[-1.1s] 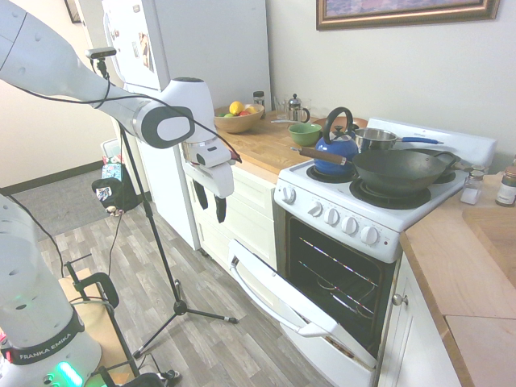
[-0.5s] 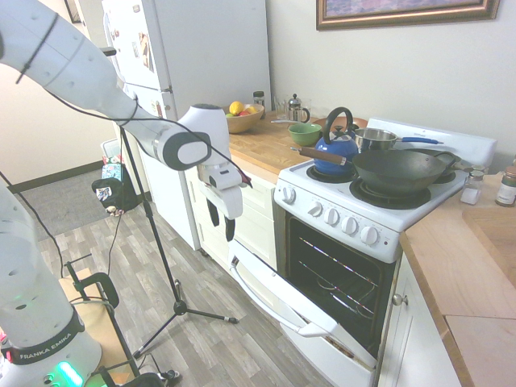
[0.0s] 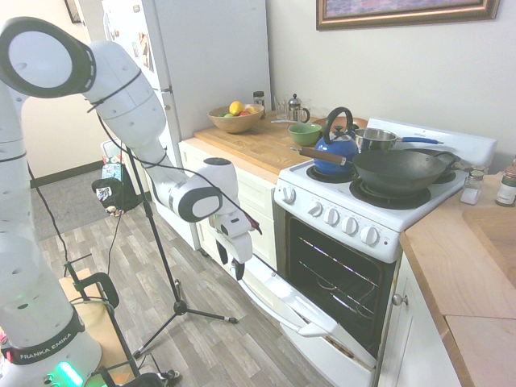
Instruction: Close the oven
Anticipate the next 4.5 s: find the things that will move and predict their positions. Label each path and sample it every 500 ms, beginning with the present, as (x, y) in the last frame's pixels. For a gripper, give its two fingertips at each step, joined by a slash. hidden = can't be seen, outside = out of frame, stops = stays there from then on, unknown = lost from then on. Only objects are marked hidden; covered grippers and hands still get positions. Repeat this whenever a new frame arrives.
white oven door: (300, 306) (300, 305) (301, 305) (308, 300) (314, 296) (322, 291) stops
gripper: (239, 277)/(226, 262) (255, 289)/(241, 275) (269, 300)/(256, 285) (277, 291)/(262, 278) (288, 279)/(272, 268) (300, 268)/(283, 258) (305, 261)/(289, 252) stops

